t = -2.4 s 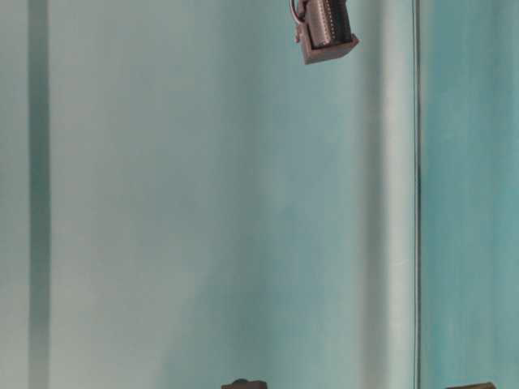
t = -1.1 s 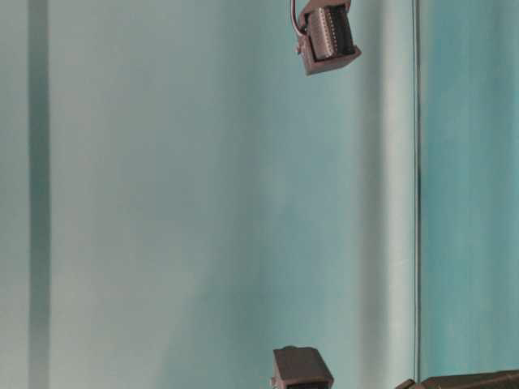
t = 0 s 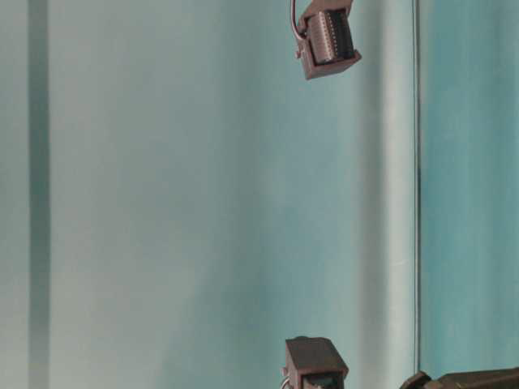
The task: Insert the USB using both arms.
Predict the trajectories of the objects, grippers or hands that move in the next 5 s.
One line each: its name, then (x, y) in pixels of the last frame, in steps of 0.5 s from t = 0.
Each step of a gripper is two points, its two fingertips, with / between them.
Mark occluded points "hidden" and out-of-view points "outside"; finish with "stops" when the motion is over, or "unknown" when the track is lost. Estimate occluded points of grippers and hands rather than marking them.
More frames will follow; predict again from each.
black cable with silver USB plug: hidden hidden hidden (462, 5) (403, 2) (338, 13) (338, 26) (333, 33) (338, 49) (328, 82) (317, 114)
dark cable with USB socket: hidden hidden hidden (497, 358) (394, 336) (326, 347) (348, 338) (358, 277) (343, 241) (345, 226) (348, 216)
left gripper: outside outside outside (498, 361)/(509, 366) (393, 338)/(404, 343) (321, 349)/(340, 350) (339, 340)/(365, 338) (347, 278)/(376, 275) (332, 241)/(360, 238) (332, 227)/(362, 224) (334, 218)/(366, 214)
right gripper: outside outside outside outside outside (316, 8)/(336, 5) (330, 19)/(350, 14) (324, 28)/(345, 24) (328, 45)/(350, 40) (317, 78)/(339, 74) (305, 110)/(329, 106)

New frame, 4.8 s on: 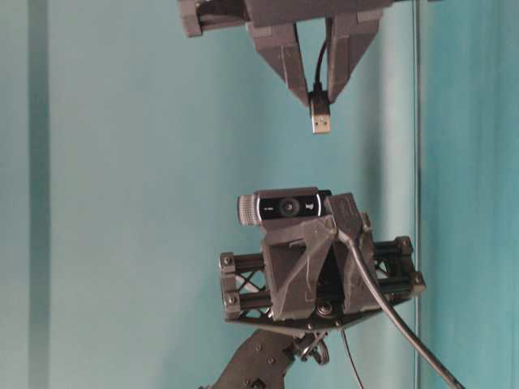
black cable with silver USB plug: (319, 109) (318, 121) (333, 125) (338, 127) (344, 129) (349, 131) (353, 131) (359, 136) (362, 136) (370, 135) (380, 137)
dark cable with USB socket: (347, 219) (349, 208) (350, 190) (355, 189) (358, 183) (362, 178) (366, 176) (372, 178) (376, 178) (385, 179) (392, 176)
left gripper: (332, 221)/(365, 217) (336, 210)/(368, 207) (336, 192)/(369, 189) (340, 190)/(374, 187) (344, 185)/(377, 182) (347, 180)/(380, 176) (352, 177)/(385, 174) (358, 176)/(391, 173) (361, 176)/(394, 172) (369, 173)/(402, 170) (376, 169)/(408, 166)
right gripper: (308, 105)/(331, 101) (305, 117)/(330, 113) (320, 122)/(345, 117) (325, 124)/(350, 118) (330, 126)/(355, 120) (335, 129)/(361, 123) (338, 130)/(366, 123) (343, 136)/(372, 129) (347, 138)/(376, 131) (355, 140)/(383, 133) (366, 145)/(395, 138)

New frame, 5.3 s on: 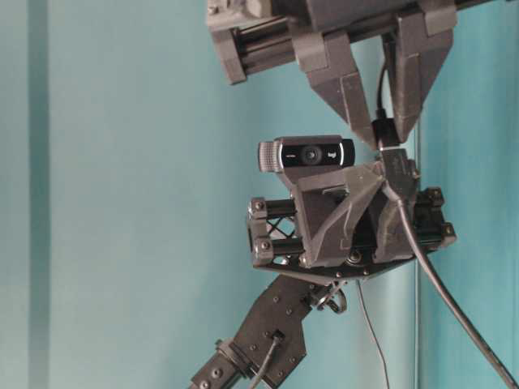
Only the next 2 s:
black cable with silver USB plug: (387, 138) (389, 135) (389, 130) (370, 136) (453, 130)
dark cable with USB socket: (397, 175) (399, 173) (400, 166) (383, 168) (467, 165)
left gripper: (380, 166)/(413, 164) (382, 164)/(415, 161) (384, 158)/(416, 156) (369, 161)/(396, 162) (462, 153)/(473, 160)
right gripper: (374, 148)/(402, 142) (376, 146)/(405, 140) (337, 142)/(405, 131) (297, 83)/(347, 92) (243, 18)/(262, 16)

